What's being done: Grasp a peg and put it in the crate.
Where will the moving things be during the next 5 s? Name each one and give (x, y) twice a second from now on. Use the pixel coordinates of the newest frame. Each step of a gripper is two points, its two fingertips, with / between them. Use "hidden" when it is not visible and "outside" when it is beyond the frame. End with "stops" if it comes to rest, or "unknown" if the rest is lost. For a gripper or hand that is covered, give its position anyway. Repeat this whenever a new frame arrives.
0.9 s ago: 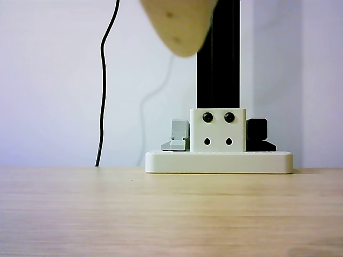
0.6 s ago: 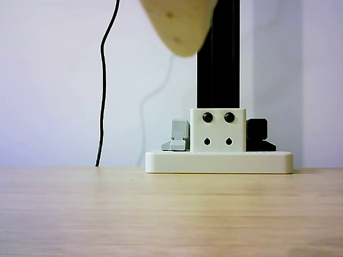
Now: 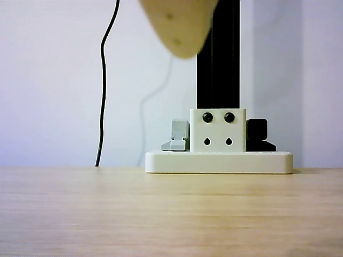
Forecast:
blue clothes peg: hidden hidden hidden (237, 207) (254, 205) (205, 204) (195, 204) (199, 204) (198, 134) (197, 64) hidden
white robot gripper: (183, 56)/(188, 57) (211, 10)/(215, 11) outside (195, 45)/(222, 51) (176, 130)/(216, 139) (146, 184)/(214, 201) (140, 198)/(214, 217) (176, 206)/(214, 218) (184, 137)/(213, 146) (183, 65)/(212, 75) outside

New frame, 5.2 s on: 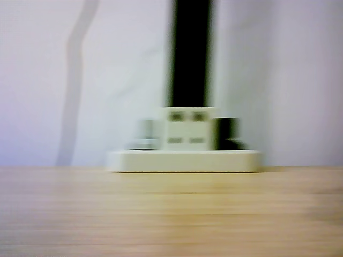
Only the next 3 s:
blue clothes peg: hidden hidden hidden (199, 78) (196, 116) (211, 122) (323, 123)
white robot gripper: outside outside outside (182, 77)/(213, 90) (179, 83)/(212, 96) (195, 87)/(211, 96) outside

